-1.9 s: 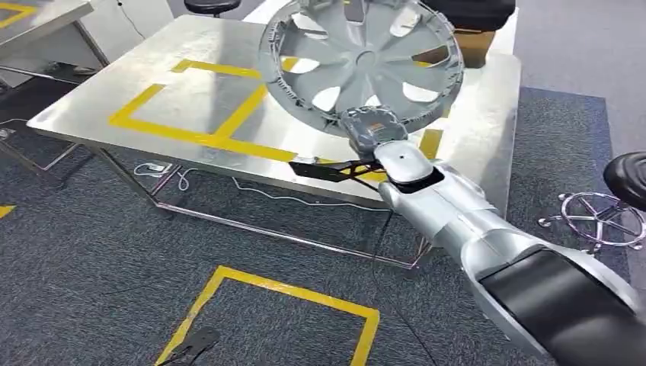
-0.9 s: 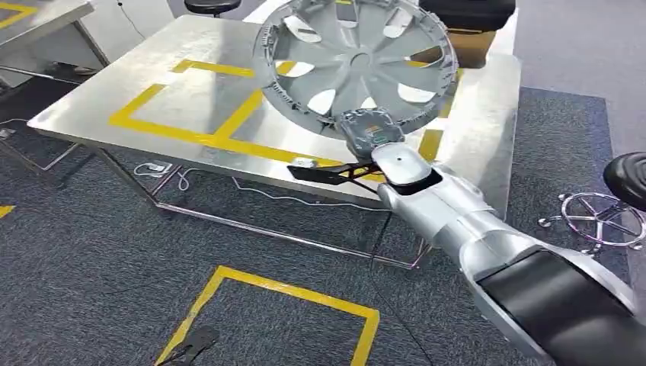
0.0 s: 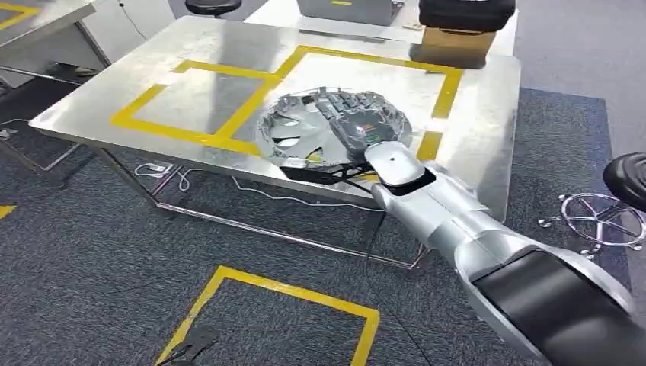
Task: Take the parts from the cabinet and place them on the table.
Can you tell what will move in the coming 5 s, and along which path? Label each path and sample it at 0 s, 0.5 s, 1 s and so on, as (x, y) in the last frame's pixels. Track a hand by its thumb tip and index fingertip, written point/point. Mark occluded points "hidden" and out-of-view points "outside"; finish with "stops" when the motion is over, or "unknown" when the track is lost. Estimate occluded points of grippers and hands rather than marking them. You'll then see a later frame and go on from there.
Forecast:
silver plastic hubcap: (334, 131) (334, 131) (336, 131) (329, 129) (310, 121) (329, 105) (332, 96) (354, 93) (339, 89) stops
right robot hand: (325, 155)/(319, 100) (325, 155)/(319, 100) (324, 155)/(318, 100) (323, 155)/(319, 100) (324, 154)/(320, 99) (330, 156)/(330, 102) (333, 157)/(335, 101) (367, 172)/(382, 118) (389, 185)/(418, 147) outside outside

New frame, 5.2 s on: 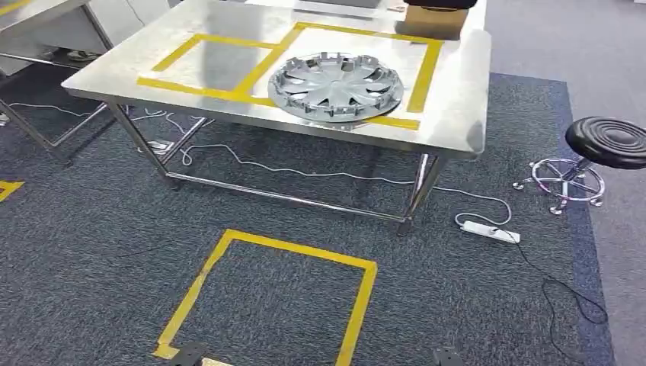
silver plastic hubcap: (335, 88) (340, 86) (345, 85) (394, 88) (451, 94) (525, 105) (612, 135) (642, 151) hidden hidden hidden

